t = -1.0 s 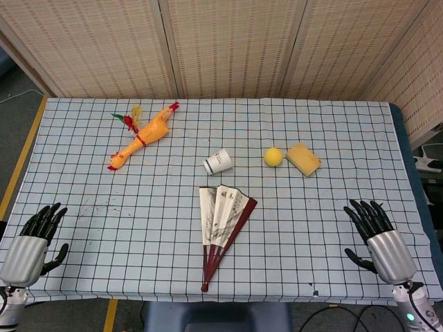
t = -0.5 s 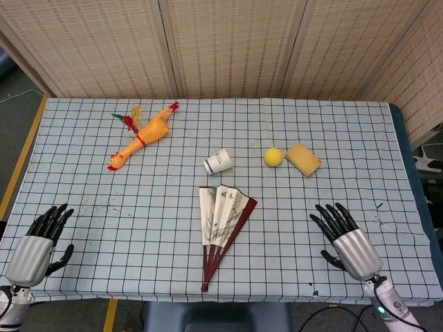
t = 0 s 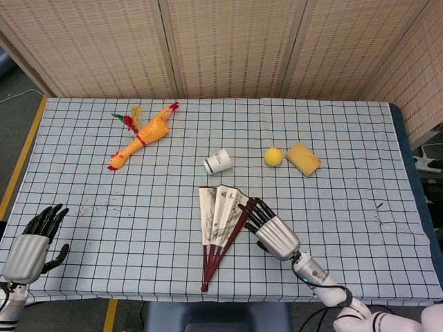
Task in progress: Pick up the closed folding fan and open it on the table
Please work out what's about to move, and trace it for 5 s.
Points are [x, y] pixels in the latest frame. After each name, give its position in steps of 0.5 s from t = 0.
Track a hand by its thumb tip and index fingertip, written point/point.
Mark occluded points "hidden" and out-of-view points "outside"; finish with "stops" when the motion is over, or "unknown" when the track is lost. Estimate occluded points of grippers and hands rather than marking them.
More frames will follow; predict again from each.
folding paper fan with dark red ribs: [221, 225] [221, 225] [221, 225] [217, 223] [203, 219] [181, 211] [163, 210] stops
left robot hand: [67, 245]/[68, 209] [64, 244]/[65, 208] [63, 243]/[64, 208] [65, 243]/[67, 212] [78, 241]/[84, 224] [110, 243]/[114, 218] [145, 236]/[143, 211] [144, 225]/[146, 201] [147, 222]/[141, 199] [147, 219]/[143, 190] [146, 216]/[148, 203]
right robot hand: [258, 243]/[245, 225] [242, 240]/[228, 223] [234, 238]/[224, 225] [228, 234]/[220, 222] [212, 225]/[208, 216] [191, 216]/[189, 208] [174, 215]/[172, 207] stops

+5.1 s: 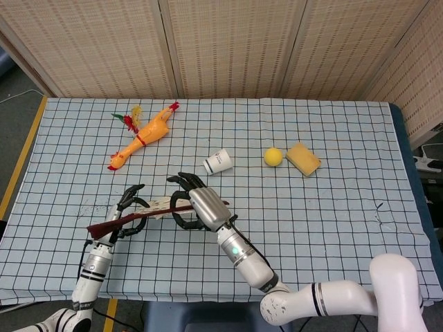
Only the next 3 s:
folding paper fan with dark red ribs: [160, 210] [171, 200] [186, 189] [194, 189] [209, 194] [225, 206] [226, 217]
white paper cup: [218, 162] [218, 162] [218, 162] [218, 162] [218, 162] [219, 159] [218, 153]
left robot hand: [145, 216]/[149, 206] [132, 214]/[133, 204] [120, 210]/[122, 200] [114, 207]/[117, 197] [114, 213]/[116, 198] [120, 226]/[120, 202] [113, 233]/[111, 201]
right robot hand: [174, 214]/[172, 207] [192, 207]/[190, 199] [219, 201]/[217, 193] [244, 207]/[241, 200] [266, 219]/[260, 207] [284, 240]/[265, 210] [316, 260]/[290, 221]

